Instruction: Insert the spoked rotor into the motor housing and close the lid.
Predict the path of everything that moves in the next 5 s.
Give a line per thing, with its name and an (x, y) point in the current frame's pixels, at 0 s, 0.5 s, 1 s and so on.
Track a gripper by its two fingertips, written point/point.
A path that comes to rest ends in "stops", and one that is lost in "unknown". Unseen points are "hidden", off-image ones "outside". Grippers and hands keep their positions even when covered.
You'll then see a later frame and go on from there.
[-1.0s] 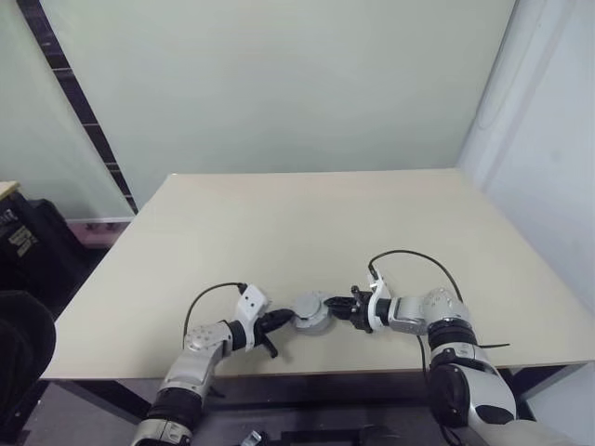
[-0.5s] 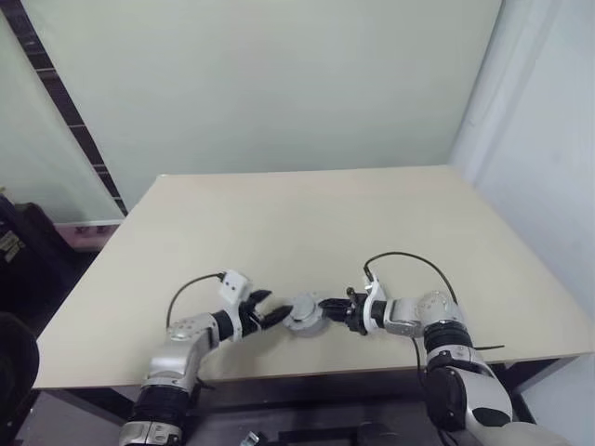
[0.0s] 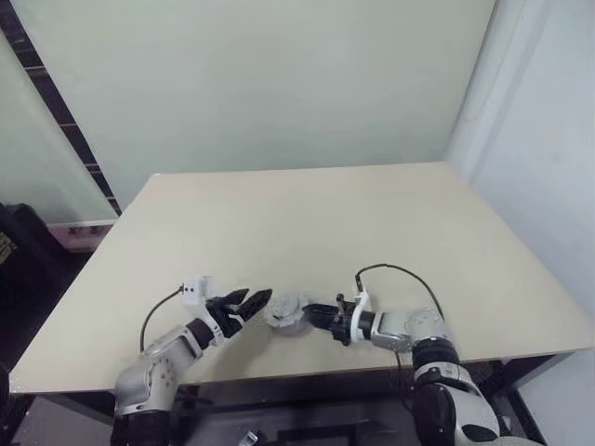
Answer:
gray round motor housing with lid: (286, 312) (288, 296) (287, 284) (284, 284) (282, 283) (271, 279) (247, 272) (212, 273) (204, 284) (201, 294) (201, 296)
left gripper: (271, 290)/(249, 289) (260, 284)/(253, 288) (274, 283)/(269, 291) (279, 273)/(275, 289) (280, 273)/(277, 288) (269, 269)/(266, 285) (246, 263)/(244, 278) (214, 264)/(212, 279) (210, 267)/(203, 286) (199, 277)/(185, 297) (200, 285)/(171, 298)
right gripper: (302, 308)/(305, 317) (303, 295)/(306, 303) (303, 284)/(305, 293) (300, 284)/(303, 293) (298, 283)/(301, 292) (295, 283)/(304, 290) (290, 288)/(310, 287) (282, 302)/(305, 282) (281, 308)/(303, 282) (281, 311)/(303, 285) (293, 307)/(315, 283)

